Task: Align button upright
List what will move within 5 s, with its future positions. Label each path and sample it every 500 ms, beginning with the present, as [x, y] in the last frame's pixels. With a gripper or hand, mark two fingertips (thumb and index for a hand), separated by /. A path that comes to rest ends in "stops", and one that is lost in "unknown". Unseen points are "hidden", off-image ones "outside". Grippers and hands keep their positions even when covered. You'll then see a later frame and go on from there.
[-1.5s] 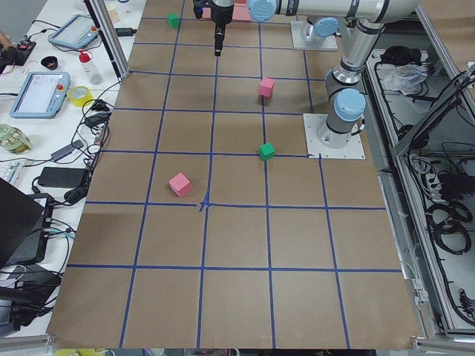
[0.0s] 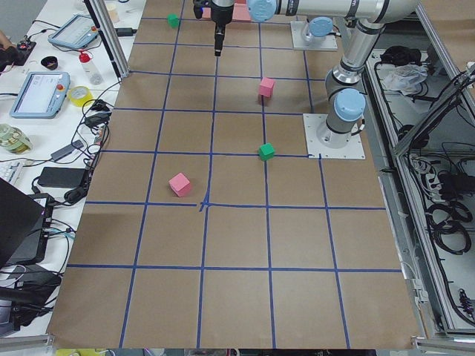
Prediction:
robot's right gripper: outside outside outside [222, 4]/outside [222, 5]/outside [221, 5]/outside [222, 6]/outside stops

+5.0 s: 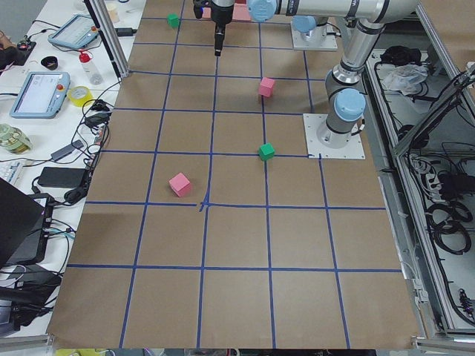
robot's right gripper: [223, 8]/[225, 0] [225, 8]/[227, 0] [226, 9]/[227, 1] [226, 10]/[228, 3] [227, 9]/[228, 6] [226, 4]/[227, 0] outside outside [211, 16]/[212, 12] [212, 39]/[213, 35] [213, 56]/[214, 52]

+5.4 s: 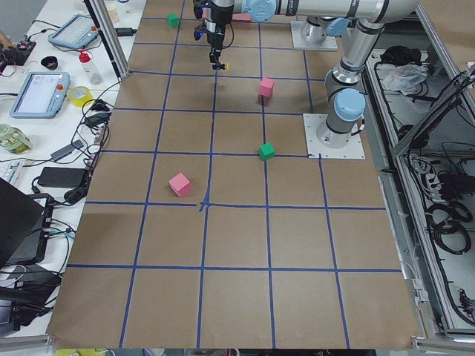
yellow-capped push button: [220, 67] [222, 69] [224, 72] [226, 74] stops
robot's left gripper: [218, 57]/[219, 42] [218, 57]/[219, 42] [218, 57]/[219, 42] [221, 60]/[222, 46] [221, 69]/[223, 54] [222, 77]/[223, 63] [230, 79]/[229, 65] [236, 78]/[235, 65] [234, 81]/[234, 69] [231, 82]/[232, 70] [231, 80]/[232, 75]
robot's right gripper: [216, 70]/[217, 66] [217, 75]/[218, 71] [219, 77]/[221, 73] [221, 77]/[223, 73] [219, 74]/[223, 65] [209, 45]/[212, 36] outside outside stops

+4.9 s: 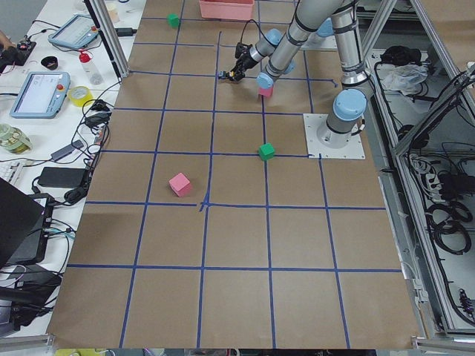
yellow-capped push button: [226, 76] [225, 74] [220, 71] [214, 68] [212, 67] hidden hidden hidden hidden hidden [217, 69]
robot's left gripper: [231, 81]/[232, 74] [230, 79]/[231, 73] [222, 73]/[223, 68] [216, 70]/[215, 64] [222, 68]/[219, 62] [222, 63]/[216, 58] [221, 63]/[215, 59] [222, 66]/[215, 63] [218, 65]/[204, 56] [212, 52]/[199, 39] [214, 45]/[209, 29]

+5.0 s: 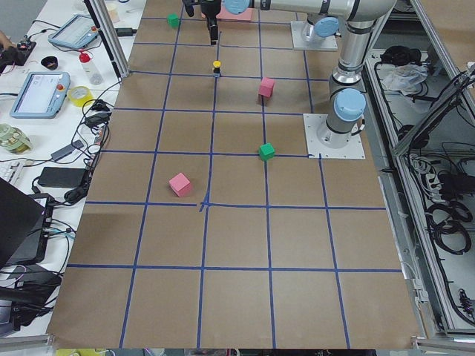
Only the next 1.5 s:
human hand: [8, 50]/[15, 47] [8, 50]/[15, 47] [23, 34]/[30, 31] [40, 17]/[46, 14]
robot's left gripper: [214, 45]/[210, 29] [217, 56]/[219, 43] [216, 61]/[220, 48] [213, 60]/[216, 46]

